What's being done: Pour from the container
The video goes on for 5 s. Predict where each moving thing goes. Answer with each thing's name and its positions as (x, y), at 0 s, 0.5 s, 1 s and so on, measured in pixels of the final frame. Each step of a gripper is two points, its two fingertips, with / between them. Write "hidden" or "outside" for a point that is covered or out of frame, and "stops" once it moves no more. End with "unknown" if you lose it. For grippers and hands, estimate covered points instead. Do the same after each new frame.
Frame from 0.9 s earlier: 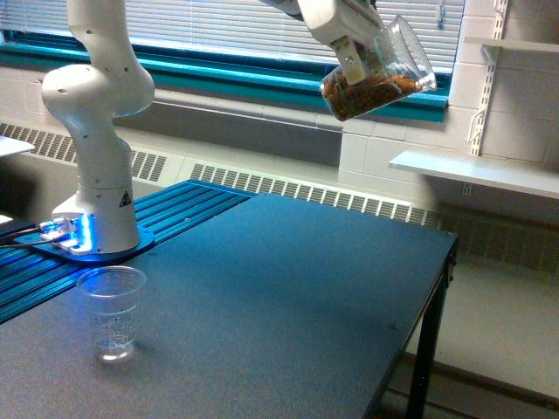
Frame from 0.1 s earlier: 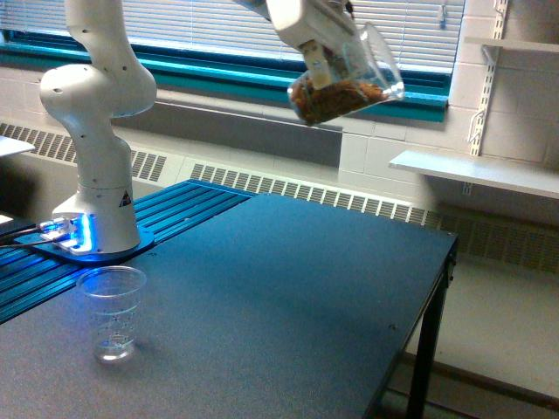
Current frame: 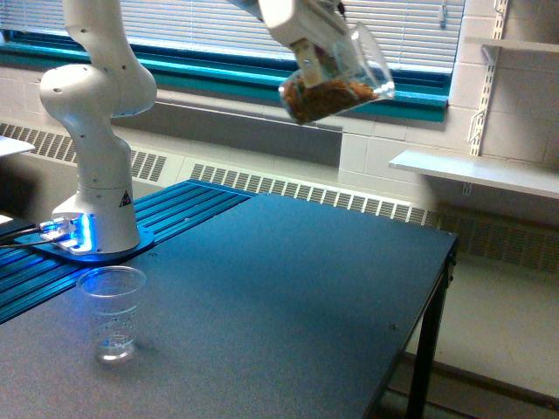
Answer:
clear plastic container: (337, 77) (264, 70) (162, 107) (130, 136) (97, 157) (79, 177) (85, 209) (90, 218) (87, 224) (86, 227) (89, 228)
brown almonds: (324, 99) (249, 92) (150, 125) (125, 150) (94, 168) (77, 184) (85, 216) (88, 225) (87, 231) (87, 236) (89, 240)
gripper: (325, 98)/(328, 100) (250, 92)/(254, 94) (158, 124)/(163, 125) (123, 157)/(128, 158) (85, 167)/(91, 168) (69, 184)/(74, 185) (74, 209)/(80, 209) (79, 218)/(84, 219) (76, 225)/(81, 225) stops

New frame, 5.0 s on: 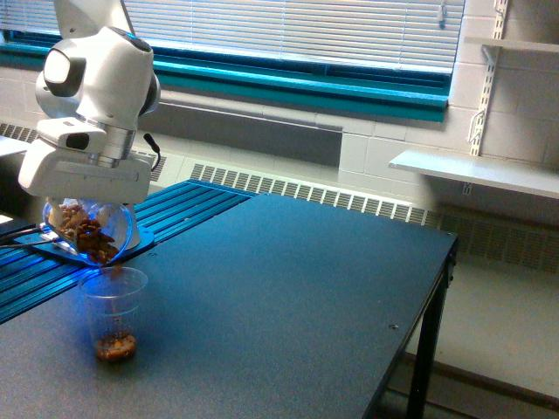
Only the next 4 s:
brown almonds: (89, 240) (94, 261) (97, 282) (99, 292) (101, 301) (106, 313) (111, 326) (115, 334) (115, 337)

